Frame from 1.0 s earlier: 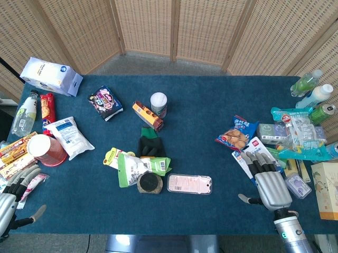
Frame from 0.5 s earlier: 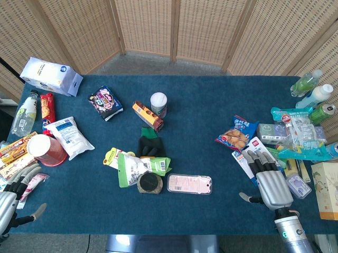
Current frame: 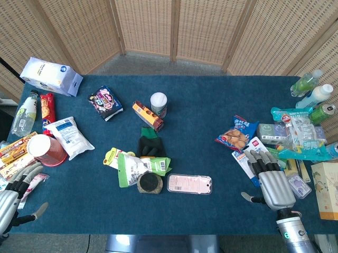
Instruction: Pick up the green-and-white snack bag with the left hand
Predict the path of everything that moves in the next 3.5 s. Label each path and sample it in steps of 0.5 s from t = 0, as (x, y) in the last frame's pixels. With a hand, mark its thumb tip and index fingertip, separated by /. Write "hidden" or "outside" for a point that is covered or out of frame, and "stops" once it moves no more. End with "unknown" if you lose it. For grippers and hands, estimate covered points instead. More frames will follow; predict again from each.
green-and-white snack bag: (142, 169) (142, 169) (142, 169) (142, 169) (142, 169) (139, 166) (119, 152) (86, 130)
left robot hand: (48, 203)/(43, 167) (57, 198)/(59, 164) (81, 190)/(86, 158) (106, 186)/(112, 155) (120, 179)/(129, 156) (122, 171)/(127, 159) (104, 159)/(106, 149) (81, 143)/(73, 135)
right robot hand: (241, 193)/(245, 151) (243, 194)/(247, 152) (247, 195)/(252, 152) (251, 197)/(257, 153) (253, 200)/(258, 155) (252, 202)/(258, 157) (249, 202)/(256, 157) (246, 202)/(252, 158)

